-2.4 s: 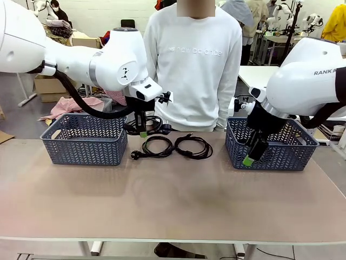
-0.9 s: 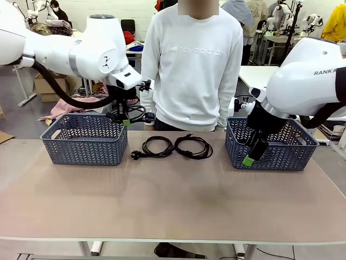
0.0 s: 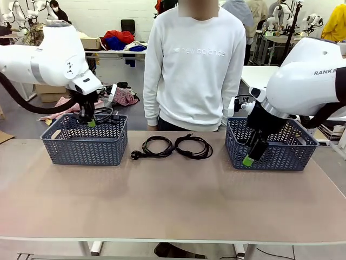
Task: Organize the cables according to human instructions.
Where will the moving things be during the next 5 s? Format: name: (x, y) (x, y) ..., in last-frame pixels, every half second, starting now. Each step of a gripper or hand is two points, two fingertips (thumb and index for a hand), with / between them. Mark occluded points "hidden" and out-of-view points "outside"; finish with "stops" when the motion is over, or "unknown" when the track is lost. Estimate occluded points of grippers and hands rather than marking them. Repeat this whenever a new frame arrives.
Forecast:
black coiled power cable: (98, 117) (94, 121) (92, 128) (91, 138) (91, 144) stops
robot's left gripper: (93, 125)/(93, 123) (87, 130)/(88, 128) (88, 134)/(89, 130) (87, 134)/(90, 122) (87, 132)/(92, 119) (90, 130)/(95, 117) (93, 129)/(97, 117) (115, 133)/(115, 119) (128, 150)/(127, 135) stops

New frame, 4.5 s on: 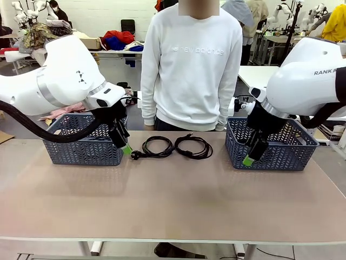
robot's left gripper: (129, 152)/(128, 137) (129, 152)/(128, 137) (129, 152)/(128, 137) (129, 152)/(128, 137) (129, 152)/(128, 137) (137, 153)/(137, 137) (154, 155)/(156, 140) (159, 157)/(159, 143) (161, 157)/(161, 143) (161, 156)/(161, 142) (159, 154)/(159, 141)

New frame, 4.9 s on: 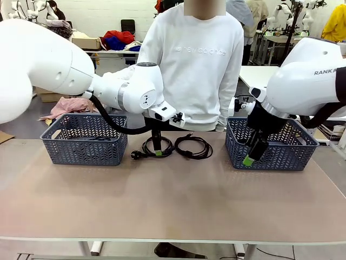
robot's left gripper: (159, 154)/(159, 141) (158, 155)/(158, 143) (153, 158)/(153, 146) (152, 161)/(152, 149) (153, 162)/(153, 150) (155, 164)/(156, 152) (154, 165)/(155, 153) (156, 163)/(157, 153) (155, 162)/(156, 157) stops

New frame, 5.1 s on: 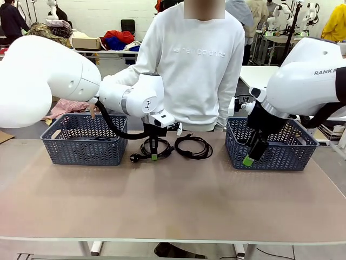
black coiled power cable: (153, 151) (157, 134) (155, 120) (137, 105) (119, 108) (101, 111) (97, 119) (98, 121) (100, 131) stops
hand on the left: (99, 109)/(93, 119) (129, 108)/(124, 112) outside outside outside outside outside outside outside outside outside
robot's left gripper: (155, 159)/(155, 157) (159, 140)/(159, 137) (158, 126)/(158, 124) (138, 109)/(139, 107) (113, 106)/(114, 104) (100, 114)/(100, 112) (97, 123)/(98, 121) (98, 126)/(99, 124) (97, 128)/(99, 121) (92, 127)/(96, 115) (91, 125)/(95, 114)

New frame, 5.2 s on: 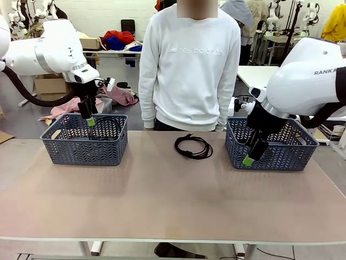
robot's left gripper: (92, 125)/(96, 114) (93, 125)/(97, 114) (103, 127)/(106, 116) (115, 141)/(115, 129) (118, 154)/(117, 139) (122, 157)/(121, 141) stops
robot's right gripper: (249, 148)/(246, 164) (249, 148)/(246, 164) (249, 148)/(246, 164) (249, 148)/(246, 164) (249, 148)/(246, 164) (249, 148)/(246, 164) (249, 148)/(246, 164) (249, 148)/(246, 164) (249, 148)/(246, 164) (249, 148)/(245, 164) (231, 138)/(221, 150)

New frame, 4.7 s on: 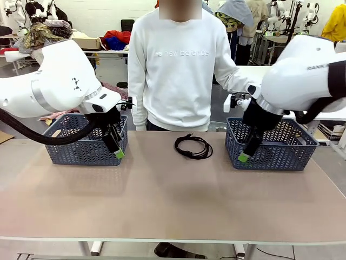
robot's right gripper: (245, 145)/(241, 160) (220, 135)/(207, 145) (206, 135)/(191, 143) (205, 135)/(190, 143) (204, 135)/(188, 143) (191, 142)/(174, 147) (187, 144)/(169, 148) (186, 145)/(169, 149) (186, 146)/(169, 150) stops

